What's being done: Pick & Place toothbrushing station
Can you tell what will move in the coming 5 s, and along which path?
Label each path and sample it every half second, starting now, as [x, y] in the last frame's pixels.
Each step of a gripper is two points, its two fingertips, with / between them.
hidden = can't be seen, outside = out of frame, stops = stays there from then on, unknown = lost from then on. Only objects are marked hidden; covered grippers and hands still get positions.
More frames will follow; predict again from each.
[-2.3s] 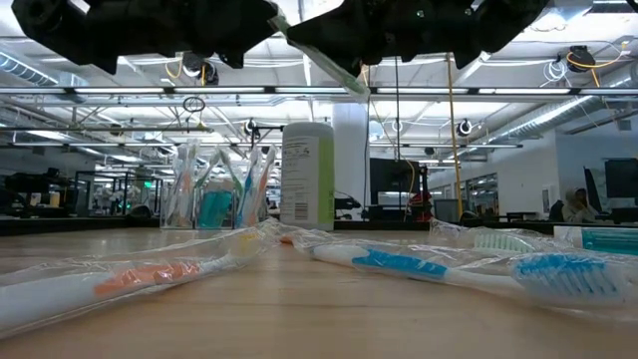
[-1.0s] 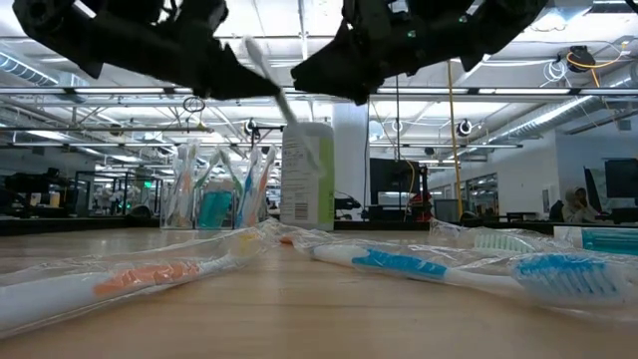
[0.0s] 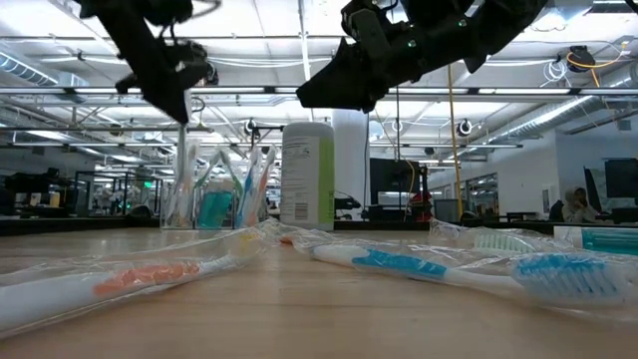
green and white wrapped toothbrush: [182, 150] [182, 169] [182, 184] stops
orange wrapped toothbrush: [311, 240] [311, 240] [311, 240] [311, 240] [311, 240] [311, 240] [311, 240] [311, 240] [306, 227] [324, 164] [367, 92]
robot's left gripper: [185, 120]/[186, 120] [181, 165]/[185, 166] [184, 170]/[187, 170] [182, 169]/[187, 170] [172, 157]/[181, 160] [177, 107]/[187, 102] [186, 109]/[194, 104] [194, 120]/[201, 115] [200, 117]/[207, 112] [229, 90]/[231, 84] [284, 62]/[278, 52]
robot's right gripper: [299, 95]/[303, 103] [299, 96]/[303, 103] [299, 96]/[303, 103] [299, 96]/[303, 103] [303, 104]/[307, 111] [289, 142]/[295, 148] [277, 212]/[286, 213] [276, 223]/[286, 227] [282, 243]/[283, 243] [283, 143]/[283, 143] [341, 67]/[341, 67]

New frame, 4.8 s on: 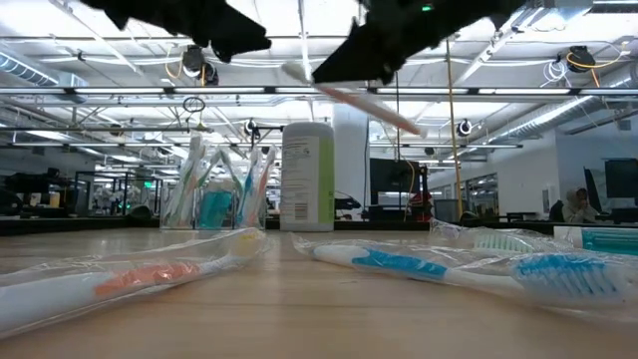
orange wrapped toothbrush: [354, 100] [387, 80] [371, 68] [370, 59] [365, 69] [362, 84] [352, 101] [314, 130] [276, 158] [253, 175] [253, 177]
robot's left gripper: [270, 43]/[265, 33] [303, 99]/[298, 88] [340, 71]/[338, 57] [351, 68]/[351, 52] [349, 64]/[351, 48] [350, 60]/[351, 53] [346, 88]/[346, 85] [269, 100]/[271, 100] [250, 142]/[252, 141] [253, 160]/[255, 159] [246, 162]/[253, 161]
robot's right gripper: [316, 79]/[316, 79] [355, 50]/[355, 50] [342, 37]/[342, 37] [335, 39]/[335, 39] [335, 39]/[335, 39] [335, 44]/[335, 44] [339, 58]/[340, 64] [353, 54]/[353, 63] [353, 57]/[353, 65] stops

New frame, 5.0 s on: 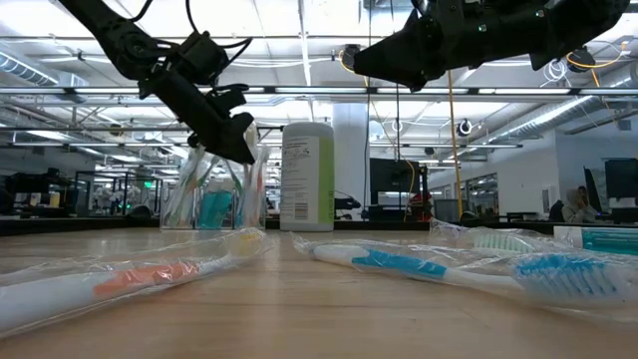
white and orange wrapped toothbrush: [125, 280] [125, 280] [125, 280] [125, 280] [127, 281] [139, 270] [141, 189] [206, 78] [196, 134] [186, 164] [180, 180]
robot's left gripper: [246, 162]/[253, 161] [249, 146]/[259, 147] [282, 136]/[288, 134] [248, 130]/[248, 104] [231, 220]/[235, 196] [237, 271]/[240, 271] [231, 171]/[230, 171] [232, 31]/[232, 31] [199, 91]/[199, 91] [189, 127]/[189, 127] [182, 163]/[183, 163]
robot's right gripper: [354, 60]/[354, 68] [354, 60]/[354, 68] [354, 60]/[354, 68] [354, 60]/[354, 68] [356, 67]/[357, 80] [367, 52]/[365, 66] [359, 37]/[357, 50] [355, 44]/[354, 54] [354, 44]/[354, 53] [354, 50]/[354, 59] [355, 57]/[355, 66]

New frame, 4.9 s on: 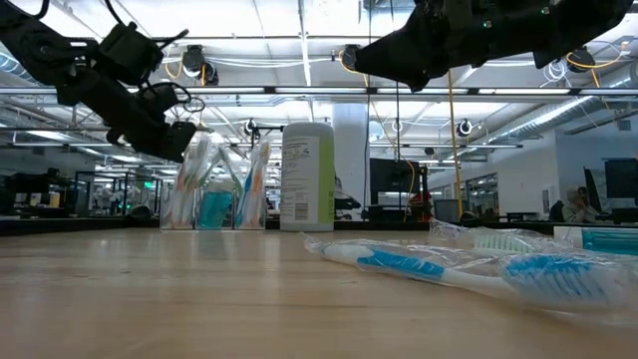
dark purple and white wrapped toothbrush: [488, 236] [488, 236] [488, 236] [488, 236] [486, 237] [469, 232] [430, 204] [363, 130] [280, 106] [248, 124] [244, 134]
small teal mouthwash bottle: [603, 240] [603, 240] [603, 240] [603, 240] [603, 240] [607, 240] [625, 241] [631, 241] stops
robot's left gripper: [182, 160]/[183, 160] [171, 169]/[179, 171] [175, 133]/[186, 132] [176, 132]/[185, 131] [176, 132]/[185, 131] [176, 132]/[185, 131] [176, 132]/[185, 131] [176, 132]/[185, 130] [181, 126]/[190, 124] [185, 126]/[193, 124] [187, 126]/[194, 124]
robot's right gripper: [355, 57]/[355, 65] [356, 59]/[355, 68] [356, 68]/[357, 79] [439, 186]/[448, 188] [463, 220]/[472, 225] [467, 252]/[475, 254] [404, 208]/[404, 209] [349, 81]/[349, 81] [257, 56]/[257, 56] [248, 96]/[248, 96] [229, 102]/[229, 102]

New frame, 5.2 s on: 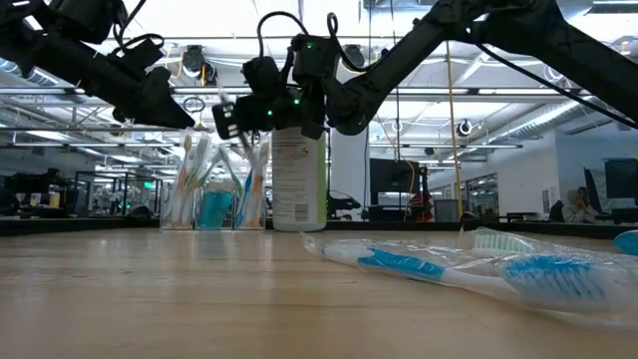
green and white wrapped toothbrush: [186, 183] [186, 183] [186, 183] [186, 183] [186, 183] [186, 183] [186, 183] [186, 183] [187, 182] [191, 175] [191, 171]
orange wrapped toothbrush: [254, 184] [254, 184] [254, 184] [254, 184] [254, 184] [254, 184] [254, 184] [254, 184] [254, 185] [257, 186] [274, 182]
dark purple and white wrapped toothbrush: [241, 138] [255, 123] [245, 121] [249, 136] [248, 129] [250, 121] [262, 122] [313, 117] [353, 108] [351, 105] [334, 87]
robot's left gripper: [187, 125]/[195, 123] [187, 125]/[195, 123] [187, 125]/[195, 123] [189, 122]/[196, 120] [188, 123]/[195, 121] [174, 151]/[177, 153] [185, 173]/[187, 178] [191, 190]/[191, 194] [190, 195]/[190, 195] [195, 185]/[196, 184] [197, 180]/[197, 180]
robot's right gripper: [235, 112]/[235, 112] [247, 100]/[247, 100] [224, 82]/[224, 82] [247, 112]/[247, 112] [244, 109]/[244, 109] [242, 96]/[242, 96] [248, 98]/[248, 98] [302, 91]/[302, 91] [337, 79]/[337, 79] [337, 78]/[337, 78] [317, 57]/[317, 57]

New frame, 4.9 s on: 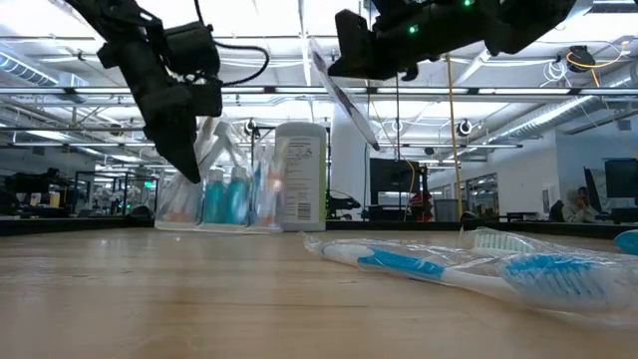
orange wrapped toothbrush: [270, 183] [282, 179] stops
dark purple and white wrapped toothbrush: [345, 98] [296, 82] [273, 112] [274, 127] [274, 143] [270, 154] [260, 159] [245, 158] stops
robot's left gripper: [199, 181]/[199, 181] [191, 177]/[190, 176] [187, 179]/[186, 178] [184, 194]/[176, 195] [203, 141]/[196, 138] [206, 120]/[202, 117] [206, 119]/[203, 117] [206, 119]/[203, 117] [219, 107]/[216, 104] [243, 80]/[240, 77] [251, 74]/[251, 72]
robot's right gripper: [329, 70]/[329, 70] [292, 41]/[292, 41] [256, 81]/[256, 81] [258, 90]/[258, 90] [262, 119]/[262, 119] [288, 123]/[291, 123] [310, 121]/[327, 110] [378, 44]/[396, 41] [370, 109]/[380, 122] [577, 220]/[597, 221] outside

